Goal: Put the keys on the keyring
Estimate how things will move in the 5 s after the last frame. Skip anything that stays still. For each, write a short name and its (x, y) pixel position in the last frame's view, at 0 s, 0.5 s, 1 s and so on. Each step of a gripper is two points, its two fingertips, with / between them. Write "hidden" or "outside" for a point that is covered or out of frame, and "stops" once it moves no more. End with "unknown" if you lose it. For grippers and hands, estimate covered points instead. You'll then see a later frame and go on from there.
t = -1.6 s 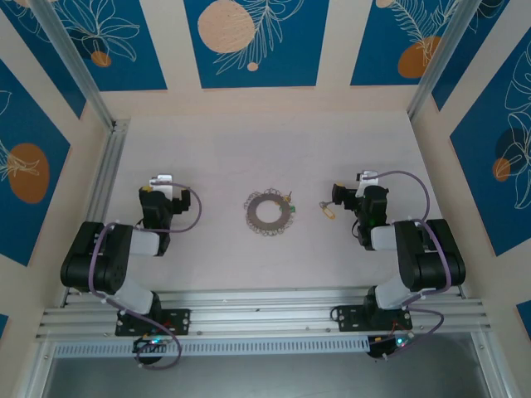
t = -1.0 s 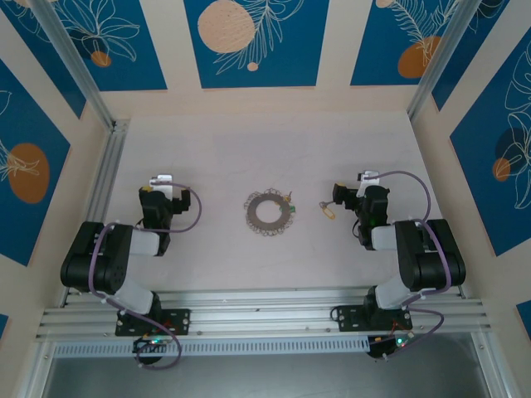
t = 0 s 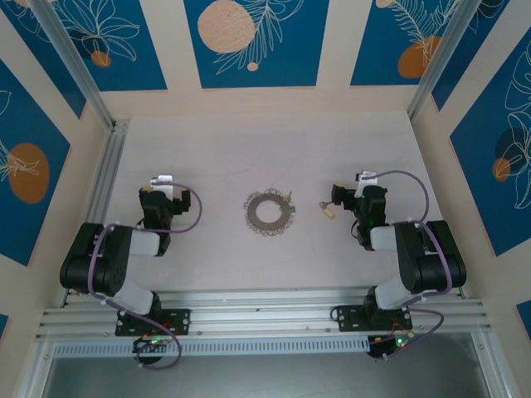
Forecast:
metal disc with keyrings: (269, 211) (269, 211) (269, 211) (269, 211) (269, 211) (269, 211) (269, 211) (269, 212) (267, 214) (269, 217) (273, 224)
robot's left gripper: (153, 187)/(183, 187) (192, 152)/(223, 157) (236, 180)/(260, 188) (236, 190)/(259, 197) (237, 188)/(260, 195) (237, 189)/(260, 196) (237, 189)/(260, 196) (237, 189)/(260, 196) (237, 189)/(259, 196) (238, 187)/(253, 192) (252, 196)/(258, 203)
robot's right gripper: (339, 185)/(367, 186) (321, 162)/(350, 161) (290, 201)/(308, 198) (289, 214)/(302, 211) (294, 218)/(300, 218) (290, 216)/(294, 217) (289, 215)/(293, 215) (290, 218)/(293, 218) (289, 217)/(289, 217) (278, 206)/(278, 206) (273, 205)/(273, 205)

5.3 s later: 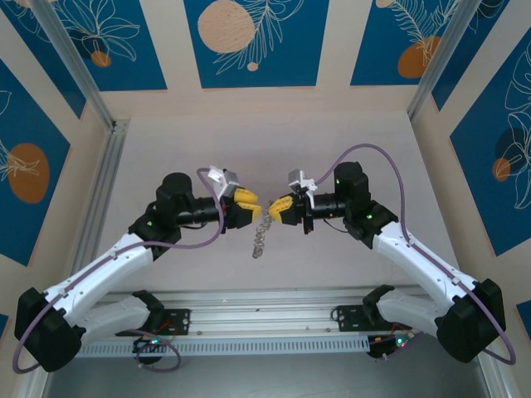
metal disc with keyrings: (263, 229) (261, 237) (266, 244) (262, 251) (261, 252) (264, 249) (266, 248) (265, 248) (263, 248) (261, 248) (269, 250)
robot's left gripper: (258, 199)/(261, 209) (268, 218)/(269, 224) (266, 225)/(266, 227) (261, 223)/(262, 233) (265, 226)/(266, 232) (267, 232)/(267, 232) (266, 232)/(266, 232) (265, 233)/(265, 233) (265, 230)/(265, 230) (266, 231)/(266, 232) (265, 223)/(266, 235)
robot's right gripper: (270, 211)/(270, 211) (267, 219)/(267, 219) (268, 226)/(268, 226) (268, 232)/(268, 232) (268, 232)/(268, 232) (269, 232)/(269, 232) (277, 233)/(277, 220) (275, 233)/(275, 224) (274, 234)/(273, 224) (267, 237)/(266, 232) (270, 231)/(270, 231)

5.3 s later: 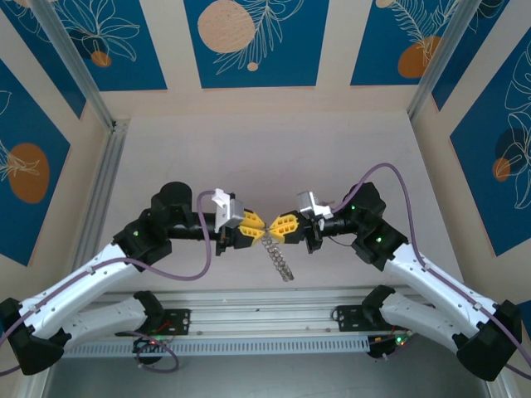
metal disc with keyrings: (275, 252) (272, 251) (269, 250) (265, 247) (260, 242) stops
key with yellow tag: (328, 210) hidden hidden hidden hidden (328, 210) (328, 210) (328, 210) (328, 210) (325, 211) (311, 211)
robot's left gripper: (264, 226)/(264, 233) (264, 228)/(265, 233) (265, 232)/(265, 232) (264, 227)/(264, 227) (260, 229)/(260, 229) (258, 225)/(258, 226) (257, 220)/(257, 221) stops
robot's right gripper: (270, 231)/(270, 231) (267, 233)/(267, 233) (266, 234)/(266, 233) (288, 218)/(296, 191) (319, 191)/(336, 190) (317, 197)/(331, 196) (321, 204)/(332, 204) (320, 202)/(329, 202) (320, 205)/(327, 205) (322, 205)/(325, 205) (311, 207)/(311, 207)

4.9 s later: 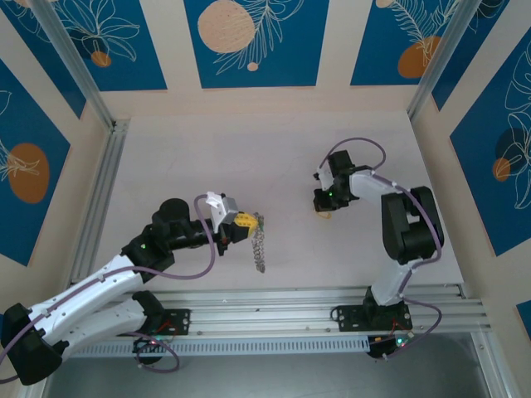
key with yellow tag: (322, 212) (285, 217) (274, 222) (271, 225) (268, 227) (267, 223) (266, 222) (266, 221) (265, 221) (264, 224) (265, 232)
robot's right gripper: (317, 207)/(317, 207) (286, 200)/(286, 200) (273, 219)/(273, 219) (270, 219)/(270, 218) (269, 223)/(269, 223) (268, 217)/(268, 217) (266, 217)/(266, 217) (268, 215)/(268, 215) (264, 213)/(264, 213) (265, 214)/(268, 209) (277, 231)/(279, 216)

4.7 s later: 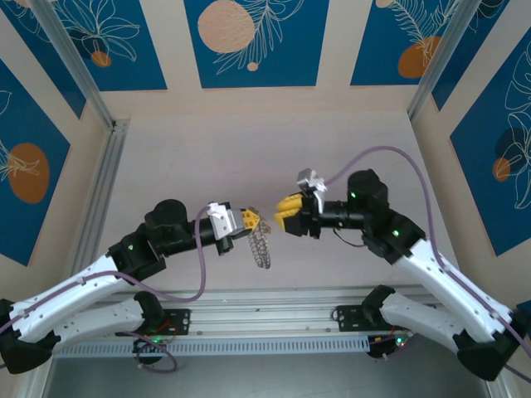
metal disc with keyrings: (258, 238) (260, 250) (263, 244) (263, 250) (263, 226) (256, 246) (259, 245) (262, 245) (260, 253) (257, 251) (258, 245)
key with yellow tag: (265, 226) (265, 237) (267, 240) (266, 239) (268, 219) (265, 233) (264, 234) (264, 235) (264, 238) (262, 239) (263, 234)
robot's left gripper: (258, 219)/(259, 219) (258, 229)/(258, 229) (260, 232)/(260, 233) (261, 229)/(261, 230) (249, 205)/(254, 222) (255, 219)/(257, 230) (257, 226)/(258, 234) (259, 231)/(259, 232) stops
robot's right gripper: (274, 217)/(277, 208) (272, 235)/(273, 220) (265, 237)/(265, 229) (264, 232)/(264, 232) (266, 213)/(266, 213) (264, 229)/(264, 229) stops

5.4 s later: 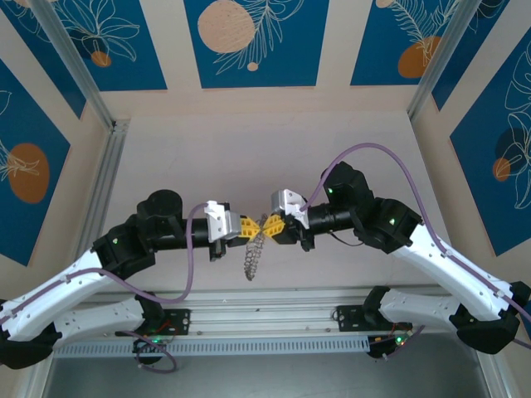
key with yellow tag: (263, 231) (264, 230) (265, 230) (263, 235) (262, 241) (261, 243) (265, 239) (268, 234) (267, 239) (265, 240) (263, 240)
robot's left gripper: (259, 230)/(259, 230) (258, 229)/(258, 230) (258, 230)/(258, 231) (256, 229)/(256, 230) (256, 235)/(256, 235) (257, 235)/(257, 236) (259, 234)/(259, 235) (259, 218)/(262, 231) (259, 222)/(261, 232) (263, 228)/(263, 231) (255, 233)/(255, 234)
robot's right gripper: (264, 232)/(264, 230) (265, 231)/(265, 230) (261, 227)/(261, 227) (273, 238)/(274, 223) (270, 240)/(269, 222) (263, 245)/(261, 232) (262, 237)/(262, 237) (263, 225)/(263, 225) (266, 231)/(266, 230) (266, 232)/(266, 231) (266, 240)/(266, 227)

